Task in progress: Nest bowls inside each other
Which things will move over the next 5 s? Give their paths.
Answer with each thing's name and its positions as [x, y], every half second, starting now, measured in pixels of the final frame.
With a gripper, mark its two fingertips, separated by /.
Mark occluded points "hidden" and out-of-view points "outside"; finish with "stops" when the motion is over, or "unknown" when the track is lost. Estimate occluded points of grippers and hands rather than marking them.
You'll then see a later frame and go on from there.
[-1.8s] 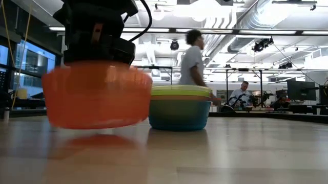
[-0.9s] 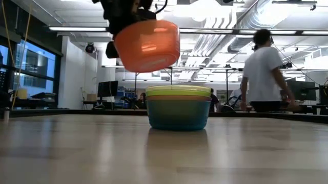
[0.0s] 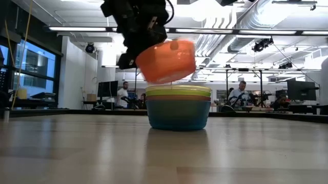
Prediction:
orange plastic bowl: [167, 61] [177, 73] [166, 85] [162, 92] [163, 96] stops
blue plastic bowl: [178, 115] [178, 115] [167, 115] [163, 114] stops
reddish-pink plastic bowl: [178, 110] [178, 110] [167, 110] [163, 109] stops
green plastic bowl: [178, 105] [178, 105] [167, 105] [163, 105] stops
yellow plastic bowl: [178, 100] [178, 100] [167, 100] [163, 100] stops
robot's left gripper: [156, 72]/[156, 72] [166, 80]/[166, 80] [159, 86]/[159, 86] [157, 87]/[158, 86] [148, 84]/[152, 78] [116, 66]/[111, 59] [70, 63]/[56, 52] [14, 78]/outside outside outside outside
robot's right gripper: outside/[221, 5] outside/[222, 6] [224, 8]/[225, 15] [222, 8]/[223, 15] [223, 7]/[224, 15] [224, 6]/[225, 14] [222, 4]/[222, 13] [219, 5]/[219, 12] stops

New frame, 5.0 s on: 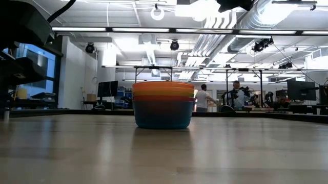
pink plastic bowl: hidden hidden [31, 66] [117, 45] [154, 50] [162, 70] [162, 88] [162, 91] stops
robot's left gripper: outside outside [58, 87]/[58, 87] [124, 59]/[124, 59] [149, 61]/[149, 61] [159, 78]/[160, 78] [156, 89]/[157, 89] [167, 79]/[172, 73] [189, 12]/outside outside outside
robot's right gripper: [218, 3]/[219, 11] [218, 3]/[218, 11] [218, 3]/[218, 11] [218, 3]/[218, 11] [218, 3]/[218, 11] [222, 8]/[223, 15] [223, 8]/[223, 16] [223, 8]/[223, 16] outside outside [254, 10]/[254, 15]

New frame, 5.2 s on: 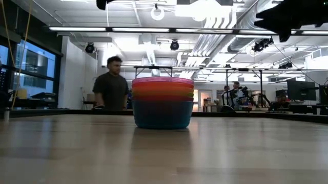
robot's left gripper: outside outside outside outside outside [81, 8]/outside [81, 31]/[68, 20] [87, 47]/[78, 37] [89, 58]/[83, 47] [80, 38]/[64, 27] outside
robot's right gripper: [255, 15]/[253, 22] outside/[266, 7] [261, 12]/[258, 19] [261, 16]/[255, 24] [263, 13]/[256, 21] [263, 13]/[256, 21] [257, 44]/[252, 50] stops

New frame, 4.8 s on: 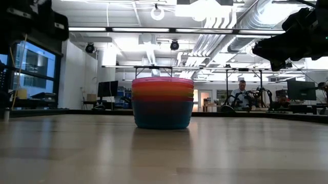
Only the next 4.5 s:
robot's left gripper: [50, 2]/outside [81, 16]/[68, 5] [82, 34]/[69, 25] stops

